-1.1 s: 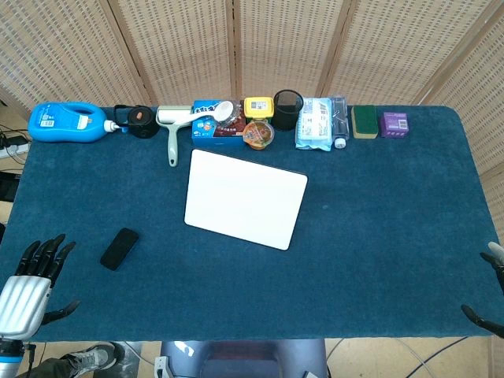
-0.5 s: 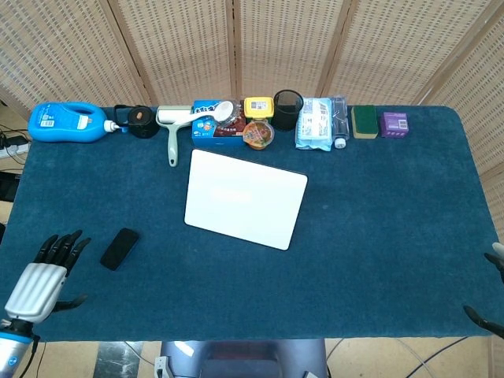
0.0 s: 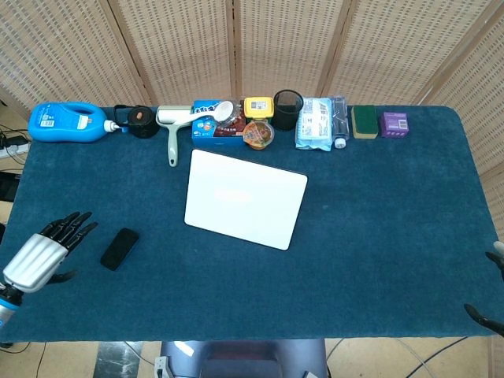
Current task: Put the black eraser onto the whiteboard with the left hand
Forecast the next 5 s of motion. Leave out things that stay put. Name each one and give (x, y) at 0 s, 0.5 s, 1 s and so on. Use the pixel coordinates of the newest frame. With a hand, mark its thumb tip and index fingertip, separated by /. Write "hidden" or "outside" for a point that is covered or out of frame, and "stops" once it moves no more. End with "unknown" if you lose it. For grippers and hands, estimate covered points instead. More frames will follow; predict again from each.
black eraser: (120, 249) (120, 249) (120, 249) (120, 249) (120, 249) (125, 244) (155, 226) (189, 215) (200, 196) (211, 194) (211, 196)
left robot hand: (77, 272)/(98, 224) (68, 258)/(102, 229) (101, 259)/(131, 247) (108, 259)/(145, 249) (107, 259)/(141, 256) (113, 254)/(139, 256) (144, 239)/(168, 239) (179, 227)/(201, 220) (194, 210)/(215, 196) (206, 207)/(227, 193) (208, 206)/(231, 187)
right robot hand: (465, 305)/(486, 253) (461, 306)/(482, 253) (463, 304)/(484, 253) (468, 302)/(492, 250) (467, 302)/(489, 251) (468, 303)/(490, 251) (466, 304)/(489, 253) (467, 306)/(489, 253) (462, 308)/(482, 255) (459, 308)/(477, 256) (459, 309)/(476, 257)

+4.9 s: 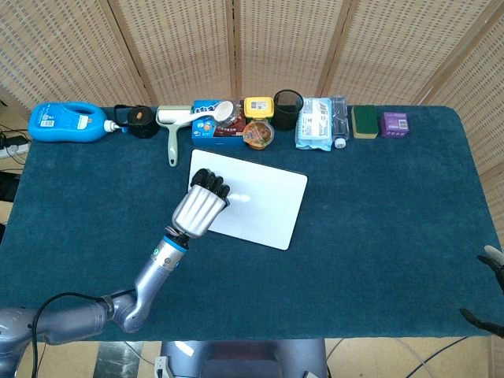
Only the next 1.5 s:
black eraser: (210, 191) (213, 209) stops
left robot hand: (206, 205)/(228, 191) (213, 211)/(240, 172) (189, 213)/(211, 170) (151, 219)/(168, 168)

